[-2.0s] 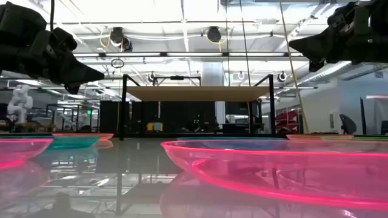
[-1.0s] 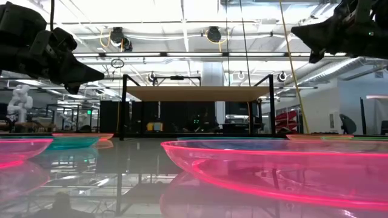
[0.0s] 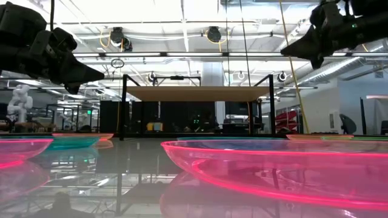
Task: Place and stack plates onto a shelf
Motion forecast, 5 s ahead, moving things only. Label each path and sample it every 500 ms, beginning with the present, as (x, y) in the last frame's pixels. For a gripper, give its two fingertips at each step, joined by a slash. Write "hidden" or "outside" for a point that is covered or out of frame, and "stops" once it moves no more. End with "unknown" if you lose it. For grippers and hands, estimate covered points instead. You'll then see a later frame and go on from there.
green translucent plate: (370, 144) (370, 144) (370, 144) (370, 144) (370, 144) (370, 144) (370, 144) (370, 144) (370, 144) (361, 134) (352, 124)
robot's right gripper: (281, 52)/(281, 52) (274, 41)/(274, 41) (282, 58)/(282, 58) (293, 66)/(293, 66) (353, 88)/(353, 88) (370, 91)/(368, 92) (386, 115)/(369, 115) outside/(378, 131) outside outside (384, 123)/(384, 123)

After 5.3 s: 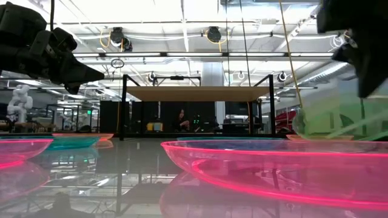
green translucent plate: (346, 119) (265, 55) (235, 52) (228, 69) (226, 76) (226, 80) (226, 84) (227, 87) stops
robot's left gripper: (104, 77)/(104, 77) (104, 77)/(104, 77) (104, 77)/(104, 77) (104, 77)/(104, 77) (104, 77)/(104, 77) (104, 77)/(104, 77) (104, 77)/(104, 77) (104, 76)/(104, 76) (105, 42)/(105, 42) (119, 51)/(118, 51) (152, 62)/(146, 63)
robot's right gripper: (360, 94)/(360, 94) (267, 22)/(267, 22) (226, 35)/(226, 35) (218, 76)/(218, 76) (219, 80)/(219, 80) (219, 81)/(220, 80) (215, 68)/(218, 64) (218, 37)/(221, 37) (225, 3)/(225, 8) outside outside/(261, 8)

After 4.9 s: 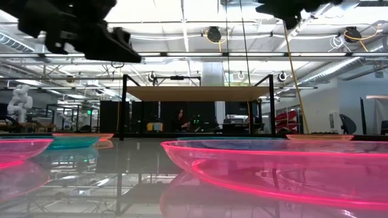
teal translucent plate: (232, 144) (232, 144) (232, 144) (232, 144) (231, 142) (231, 133) (230, 125) (225, 91) (219, 42) (223, 46) (229, 85)
robot's left gripper: (142, 59)/(138, 59) (174, 94)/(158, 108) (192, 124)/(172, 144) (195, 131)/(177, 148) (189, 138)/(182, 145) (192, 135)/(185, 142) (187, 139)/(186, 140) (186, 106)/(186, 106) (196, 36)/(196, 36) (213, 61)/(213, 61) (217, 85)/(216, 87)
robot's right gripper: (258, 1)/(255, 10) outside/(276, 8) outside/(277, 8) outside/(277, 7) outside/(277, 7) outside/(277, 7) outside/(277, 8) outside/(277, 8) outside outside outside

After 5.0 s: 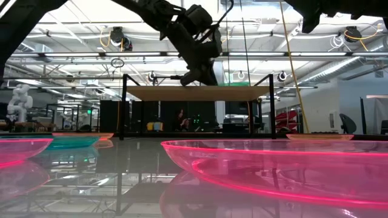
robot's left gripper: (217, 85)/(216, 87) (215, 57)/(211, 64) outside outside (153, 6)/(151, 2) (153, 9)/(152, 4) stops
robot's right gripper: outside outside (279, 19)/(275, 28) (263, 54)/(261, 59) (329, 88)/(321, 96) (373, 124)/(362, 130) outside/(380, 144) outside/(380, 89) outside outside outside

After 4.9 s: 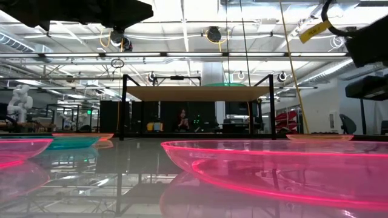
green translucent plate: hidden (373, 102) (242, 36) (218, 62) (222, 72) (224, 82) (226, 86) stops
robot's left gripper: (153, 12)/(152, 7) (153, 12)/(152, 7) (153, 12)/(152, 7) (153, 9)/(152, 4) (153, 9)/(152, 4) (153, 9)/(152, 4) (152, 4)/outside (109, 56)/(100, 53) (12, 109)/outside outside (6, 146)/outside
robot's right gripper: outside (376, 84)/(376, 84) (260, 31)/(260, 31) (238, 60)/(238, 60) (241, 69)/(241, 69) (239, 68)/(243, 71) (245, 21)/(248, 30) (257, 14)/(256, 25) (257, 14)/(254, 24) (257, 14)/(254, 24) (257, 17)/(255, 27)

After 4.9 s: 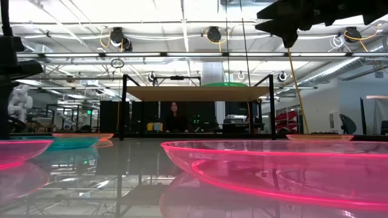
teal translucent plate: (53, 142) (56, 141) (122, 71) (182, 23) (215, 59) (223, 81) (225, 85) stops
robot's left gripper: (5, 145)/outside outside (55, 51)/(55, 51) (170, 12)/(170, 12) (207, 65)/(207, 65) (213, 72)/(211, 76) (178, 2)/(179, 3) outside (136, 13)/(137, 7) stops
robot's right gripper: (257, 16)/(255, 26) (257, 17)/(255, 28) (257, 16)/(255, 27) (255, 12)/(253, 22) (253, 9)/(253, 18) (253, 11)/(253, 20) (256, 33)/(257, 41) (276, 69)/(278, 71) (308, 107)/(309, 105) (326, 126)/(326, 121) (320, 128)/(322, 123)

